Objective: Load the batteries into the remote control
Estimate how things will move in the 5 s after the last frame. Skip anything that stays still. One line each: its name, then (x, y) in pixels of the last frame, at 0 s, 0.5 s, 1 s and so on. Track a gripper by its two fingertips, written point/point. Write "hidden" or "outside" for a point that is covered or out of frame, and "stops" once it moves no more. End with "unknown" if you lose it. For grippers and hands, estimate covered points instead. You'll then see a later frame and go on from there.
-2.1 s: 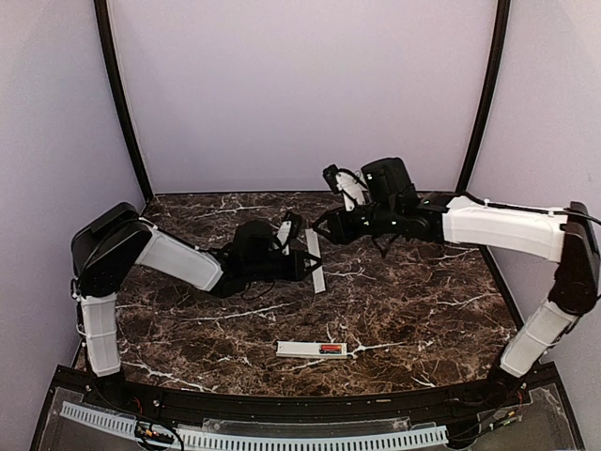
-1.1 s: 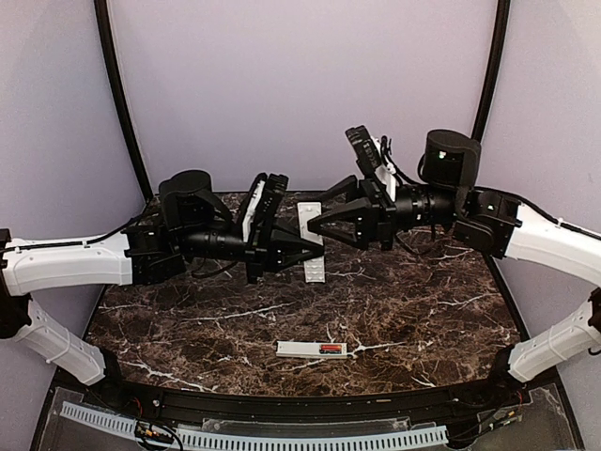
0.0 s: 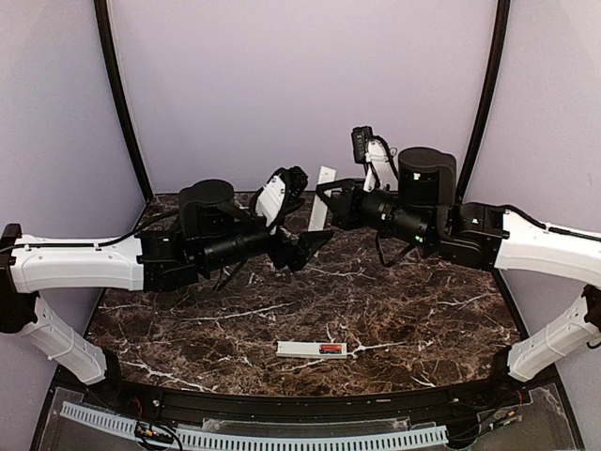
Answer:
white battery cover: (319, 211) (320, 209) (321, 205) (317, 205) (318, 214) (323, 221) (323, 218) (322, 215) (322, 207) (331, 222) (324, 281)
robot's left gripper: (303, 202)/(331, 233) (315, 213)/(331, 229) (319, 213)/(330, 223) (320, 217)/(328, 228) (327, 228)/(329, 245) (333, 238)/(335, 255) (333, 229)/(335, 245) (332, 228)/(335, 244) (329, 220)/(336, 249) (300, 227)/(314, 266) (263, 242)/(282, 262)
robot's right gripper: (319, 188)/(319, 188) (319, 188)/(319, 188) (319, 183)/(319, 183) (318, 196)/(347, 175) (335, 234)/(331, 180) (308, 231)/(300, 200) (306, 232)/(301, 211) (306, 229)/(302, 215) (304, 224)/(302, 211) (314, 226)/(316, 216) (312, 289)/(315, 280)

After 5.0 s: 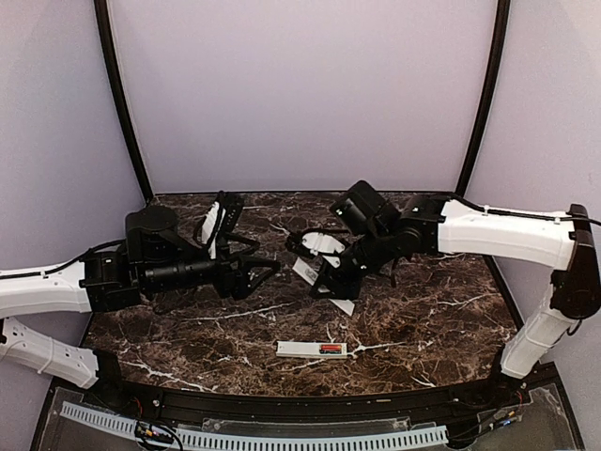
white battery cover: (323, 287) (320, 331) (311, 336) (313, 338) (313, 342) (313, 347) stops
robot's left gripper: (258, 245)/(278, 264) (220, 241)/(243, 258) (220, 241)/(244, 259) (219, 240)/(242, 258) (213, 234)/(237, 253) (213, 234)/(237, 253) (213, 234)/(237, 253) (221, 240)/(243, 268) (279, 272)/(283, 316) (316, 330)/(310, 369) (320, 331)/(318, 361)
robot's right gripper: (312, 295)/(315, 286) (312, 341)/(314, 331) (307, 346)/(308, 336) (308, 348)/(308, 338) (307, 353)/(308, 343) (308, 355)/(309, 343) (308, 357)/(308, 342) (301, 360)/(301, 326) (339, 261)/(364, 234) (366, 284)/(387, 283) (367, 300)/(387, 301)

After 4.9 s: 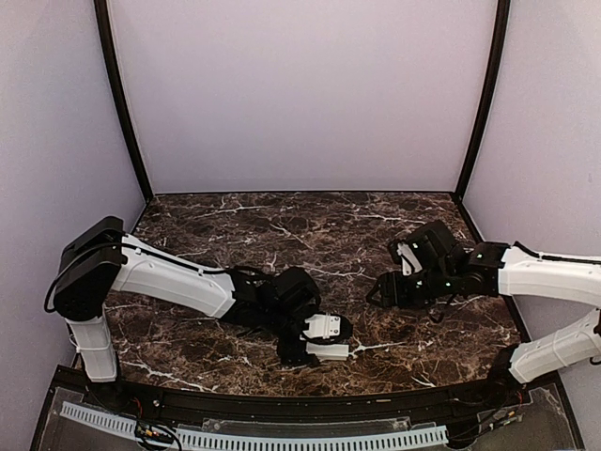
robot's left gripper: (320, 331)/(317, 364) (317, 340)/(314, 364) (315, 344)/(313, 361) (314, 347)/(313, 359) (313, 346)/(313, 359) (312, 345)/(311, 363) (290, 339)/(288, 363) (282, 343)/(280, 360) (281, 346)/(280, 358) (281, 346)/(280, 360) (269, 333)/(267, 356)
robot's right gripper: (368, 299)/(388, 300) (361, 300)/(381, 300) (359, 304)/(380, 304) (355, 311)/(376, 312) (363, 352)/(363, 352) (351, 358)/(351, 358) (357, 356)/(357, 356) (356, 356)/(356, 356) (354, 354)/(354, 354) (347, 352)/(347, 352) (356, 351)/(356, 351)

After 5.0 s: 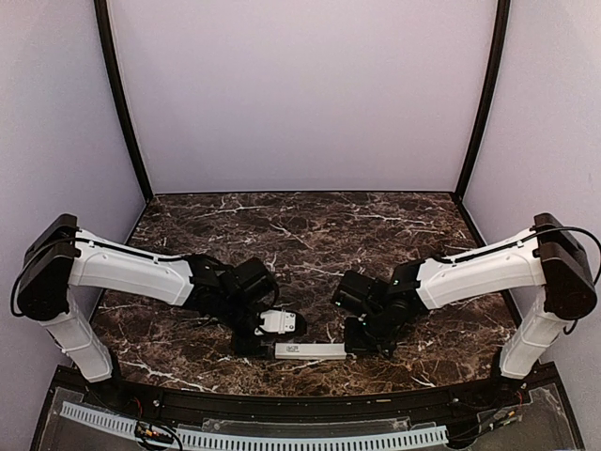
white battery cover: (311, 350) (311, 350) (312, 350) (312, 350) (312, 350) (312, 350) (312, 350) (311, 342) (302, 292) (291, 261) (285, 255)
white remote control: (311, 351) (311, 351) (312, 351) (312, 351) (312, 351) (312, 352) (312, 352) (311, 343) (302, 293) (290, 262) (283, 256)
robot's left gripper: (271, 334)/(269, 358) (264, 348)/(264, 353) (274, 354)/(273, 358) (258, 314)/(263, 329) (222, 251)/(244, 271) (226, 257)/(247, 277) (228, 259)/(249, 279) (230, 259)/(250, 279) (231, 243)/(248, 263) (250, 230)/(263, 251) (271, 231)/(276, 247)
robot's right gripper: (356, 351)/(356, 351) (354, 351)/(354, 351) (347, 348)/(347, 348) (342, 319)/(379, 308) (294, 357)/(302, 319) (309, 365)/(310, 336) (310, 358)/(310, 348) (308, 355)/(309, 345) (295, 295)/(299, 287) (282, 264)/(285, 255) (276, 266)/(277, 256)

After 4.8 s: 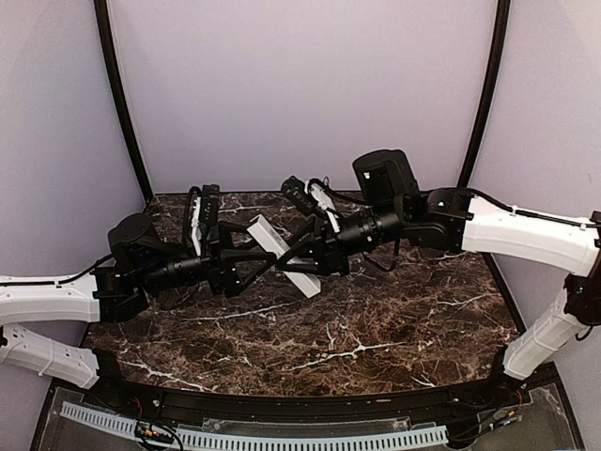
white battery cover: (285, 255) (285, 255) (284, 256) (282, 256) (279, 255) (281, 257) (284, 263) (286, 267) (284, 270) hidden hidden
white remote control: (284, 256) (283, 256) (282, 256) (280, 256) (277, 255) (279, 257) (283, 263) (285, 267) (283, 270) (267, 284) (266, 295)
robot's left gripper: (267, 234)/(275, 257) (277, 236)/(279, 245) (279, 237)/(282, 245) (272, 234)/(279, 238) (270, 234)/(277, 237) (262, 230)/(284, 239) (272, 237)/(301, 241) (280, 258)/(293, 257) (281, 261)/(292, 260) (265, 274)/(276, 274) (265, 290)/(276, 290)
robot's right gripper: (277, 265)/(279, 256) (277, 267)/(277, 258) (278, 274)/(280, 250) (267, 289)/(290, 254) (275, 271)/(285, 262) (269, 272)/(277, 266) (278, 281)/(284, 280) (274, 288)/(279, 289) (272, 288)/(278, 289) (272, 285)/(296, 291) (292, 264)/(320, 268)

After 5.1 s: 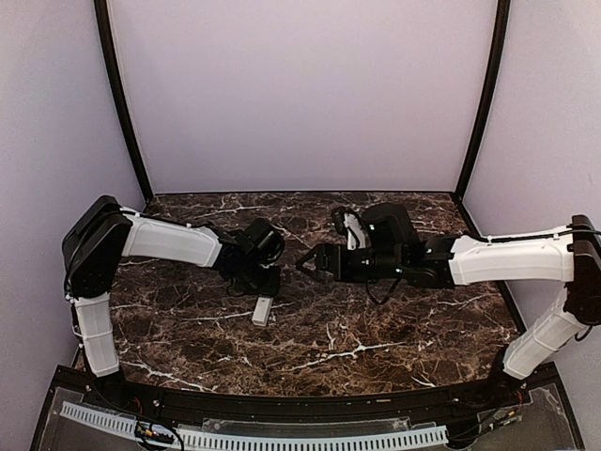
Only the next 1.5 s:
robot's left gripper: (264, 290)/(277, 291) (256, 286)/(285, 289) (189, 198)/(225, 194) unknown
robot's right gripper: (298, 265)/(327, 267) (313, 251)/(343, 251) (398, 223)/(427, 231) unknown

